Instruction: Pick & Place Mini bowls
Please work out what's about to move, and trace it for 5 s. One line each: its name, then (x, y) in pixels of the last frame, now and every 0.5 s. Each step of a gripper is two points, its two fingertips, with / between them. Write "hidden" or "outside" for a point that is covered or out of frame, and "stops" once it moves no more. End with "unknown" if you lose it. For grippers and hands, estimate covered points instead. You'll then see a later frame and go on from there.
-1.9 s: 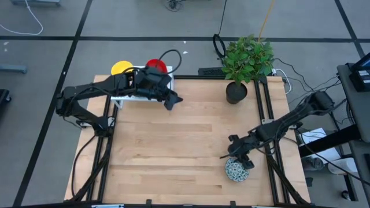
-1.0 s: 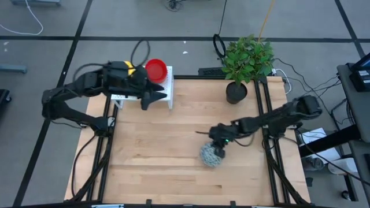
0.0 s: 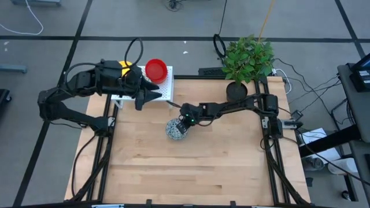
blue and white patterned bowl: (177, 129) (177, 129) (177, 129) (177, 129) (177, 129) (177, 129) (177, 129) (176, 128) (163, 113) (150, 98) (139, 86)
robot's left gripper: (160, 87)/(162, 93) (159, 95)/(162, 102) (165, 115)/(165, 124) (170, 128)/(165, 136) (173, 132)/(168, 139) (175, 133)/(172, 140) (174, 134)/(173, 139) (174, 135)/(174, 136) (175, 113)/(176, 114) (153, 82)/(153, 83) (143, 87)/(144, 88)
robot's right gripper: (181, 123)/(182, 122) (185, 123)/(188, 119) (212, 109)/(214, 104) (226, 115)/(228, 111) (228, 120)/(230, 116) (229, 119)/(230, 115) (228, 119)/(228, 117) stops

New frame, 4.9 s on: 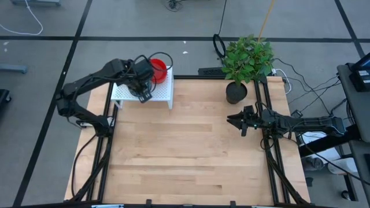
robot's left gripper: (143, 87)/(144, 88) (143, 87)/(144, 88) (145, 89)/(146, 90) (145, 89)/(146, 91) (141, 86)/(144, 92) (152, 62)/(157, 68) (152, 59)/(157, 62) (154, 61)/(160, 65) (156, 56)/(162, 59) (158, 60)/(163, 63) (148, 52)/(154, 56)

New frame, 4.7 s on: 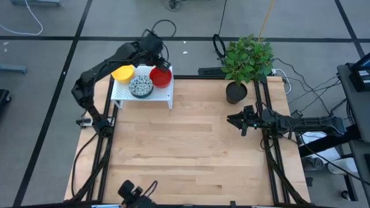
robot's left gripper: (157, 58)/(162, 62) (138, 55)/(144, 59) (137, 73)/(142, 78) (140, 84)/(142, 89) (136, 92)/(138, 98) (144, 105)/(144, 111) (143, 111)/(144, 118) (144, 115)/(144, 121) (146, 117)/(146, 123) (145, 114)/(146, 120) (145, 114)/(146, 120)
robot's right gripper: (227, 120)/(228, 118) (227, 120)/(228, 118) (227, 120)/(228, 118) (227, 120)/(228, 118) (227, 120)/(228, 118) (227, 120)/(228, 118) (228, 121)/(228, 119) (228, 121)/(228, 119) (228, 121)/(228, 119) (231, 106)/(233, 104) (231, 106)/(233, 104)

